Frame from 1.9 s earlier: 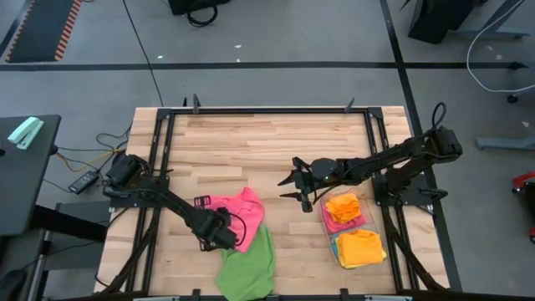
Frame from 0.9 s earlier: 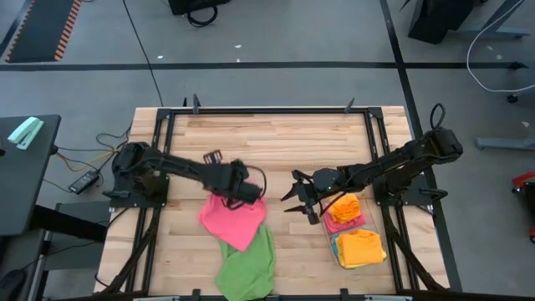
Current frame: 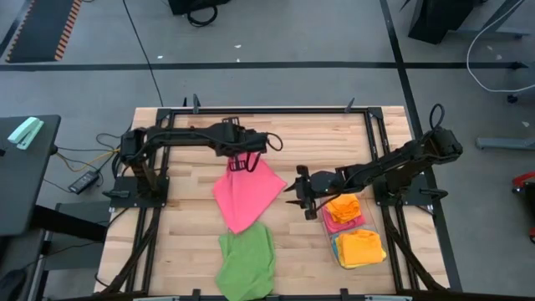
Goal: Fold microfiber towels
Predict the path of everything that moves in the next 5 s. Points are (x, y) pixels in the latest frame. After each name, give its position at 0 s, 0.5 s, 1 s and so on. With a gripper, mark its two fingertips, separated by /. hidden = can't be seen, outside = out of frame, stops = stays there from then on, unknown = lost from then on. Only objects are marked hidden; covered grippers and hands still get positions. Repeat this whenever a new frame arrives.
pink microfiber towel: (247, 191) (250, 180) (253, 172) (254, 170) (255, 169) (255, 168) (255, 167) (254, 169) (253, 172) (251, 175) (250, 176)
robot's left gripper: (236, 141)/(236, 143) (250, 134)/(250, 135) (260, 127)/(260, 128) (262, 124)/(261, 133) (246, 166)/(245, 176) (240, 189)/(238, 199) (227, 199)/(225, 208) (231, 201)/(228, 208) (233, 204)/(233, 205) (231, 215)/(230, 217) (229, 215)/(229, 217)

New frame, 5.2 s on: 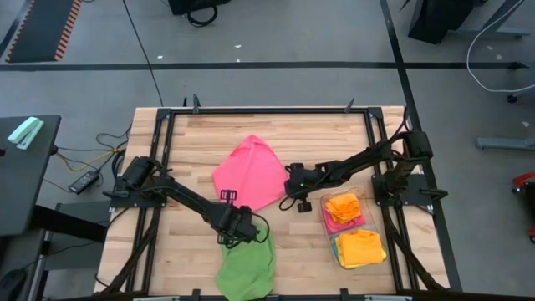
pink microfiber towel: (250, 176) (256, 180) (266, 179) (266, 158) (268, 159) (269, 165) (266, 171) (263, 172) (266, 176) stops
robot's left gripper: (230, 214)/(230, 214) (236, 204)/(236, 206) (232, 176)/(233, 177) (225, 121)/(225, 121) (234, 117)/(234, 118) (227, 152)/(227, 153) (223, 157)/(224, 158) (230, 165)/(230, 167) (238, 179)/(238, 180) (242, 191)/(242, 194) (236, 181)/(234, 190)
robot's right gripper: (288, 194)/(287, 190) (287, 195)/(287, 194) (294, 177)/(294, 177) (297, 111)/(297, 111) (307, 112)/(307, 112) (303, 142)/(303, 142) (288, 137)/(288, 136) (288, 148)/(288, 148) (294, 166)/(294, 165) (301, 174)/(300, 173) (302, 177)/(299, 171)

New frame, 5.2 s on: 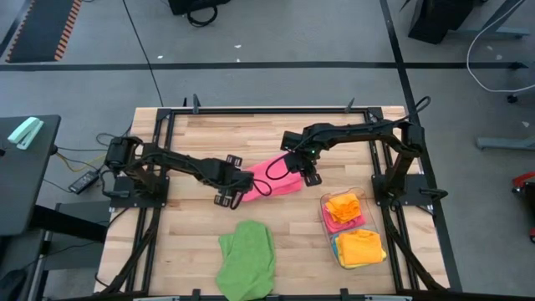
pink microfiber towel: (268, 178) (267, 179) (267, 179) (263, 180) (259, 182) (257, 183) (257, 184) (256, 180) (257, 178) (257, 178) (255, 182)
robot's left gripper: (235, 177)/(233, 185) (236, 176)/(232, 185) (236, 176)/(233, 182) (232, 190)/(232, 191) (219, 197)/(218, 198) (218, 198)/(218, 199) (225, 201)/(225, 201) (227, 204)/(227, 205) (223, 200)/(223, 201) (222, 206)/(222, 206) (208, 200)/(208, 200)
robot's right gripper: (301, 177)/(299, 171) (298, 176)/(296, 170) (294, 177)/(292, 171) (281, 201)/(277, 195) (286, 196)/(284, 189) (288, 192)/(288, 183) (283, 192)/(283, 184) (279, 181)/(279, 179) (284, 161)/(284, 161) (287, 181)/(286, 180) (289, 182)/(289, 181)

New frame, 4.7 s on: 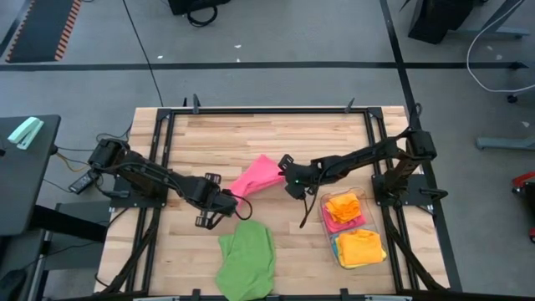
pink microfiber towel: (257, 179) (254, 184) (251, 190) (250, 189) (251, 185) (252, 184) (252, 185) (253, 187) (255, 187) (259, 182) (263, 178)
robot's left gripper: (215, 202)/(214, 203) (207, 200)/(207, 201) (205, 199)/(205, 200) (202, 199)/(202, 199) (203, 200)/(203, 200) (207, 202)/(207, 203) (210, 204)/(210, 205) (223, 220)/(222, 224) (230, 215)/(229, 226) (230, 212)/(229, 222) (241, 200)/(241, 210)
robot's right gripper: (288, 175)/(287, 174) (291, 191)/(290, 189) (290, 200)/(284, 191) (279, 206)/(276, 195) (280, 191)/(279, 188) (283, 191)/(282, 189) (279, 194)/(275, 187) (275, 193)/(272, 184) (280, 182)/(279, 173) (285, 156)/(287, 148) (278, 167)/(278, 158)

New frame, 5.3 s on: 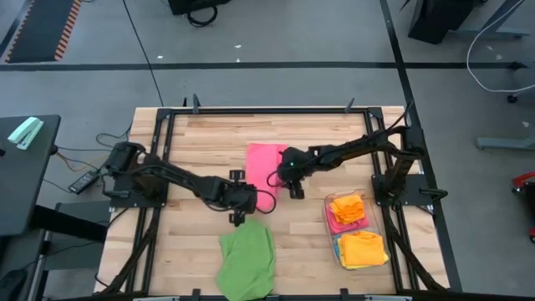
pink microfiber towel: (265, 175) (265, 176) (266, 178) (267, 179) (269, 180) (272, 183) (271, 182) (269, 182) (267, 183) (264, 187) (263, 187)
robot's left gripper: (246, 191)/(246, 199) (253, 181)/(252, 186) (253, 179)/(252, 183) (254, 178)/(254, 181) (254, 178)/(254, 179) (253, 175)/(253, 177) (253, 176)/(253, 178) (252, 177)/(252, 178) (251, 180)/(251, 181) (246, 186)/(245, 189) (245, 189)/(244, 192)
robot's right gripper: (281, 185)/(280, 177) (278, 191)/(276, 182) (282, 204)/(279, 195) (281, 207)/(277, 197) (278, 218)/(274, 208) (288, 234)/(282, 225) (283, 221)/(279, 211) (277, 230)/(273, 220) (278, 225)/(273, 214) (271, 219)/(266, 208) (268, 219)/(264, 210)

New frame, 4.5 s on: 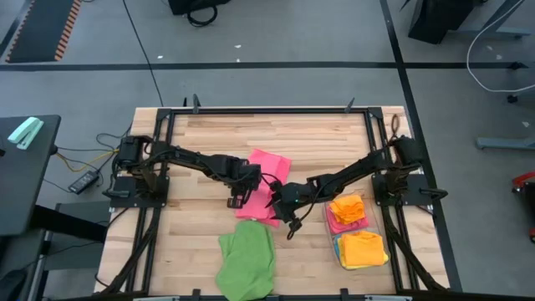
pink microfiber towel: (264, 187) (263, 187) (263, 187) (263, 187) (265, 188) (269, 193) stops
robot's left gripper: (246, 186)/(245, 189) (245, 189)/(244, 192) (245, 189)/(244, 192) (244, 189)/(243, 192) (234, 190)/(234, 192) (235, 193)/(235, 195) (237, 193)/(237, 195) (244, 194)/(244, 196) (258, 204)/(258, 206) (263, 214)/(263, 215) (256, 207)/(256, 208)
robot's right gripper: (271, 219)/(266, 208) (268, 219)/(264, 210) (267, 218)/(265, 214) (265, 215)/(264, 213) (266, 218)/(265, 216) (274, 229)/(272, 227) (279, 233)/(278, 231) (282, 234)/(278, 227) (290, 225)/(285, 215) (289, 199)/(286, 190) (284, 179)/(284, 171)

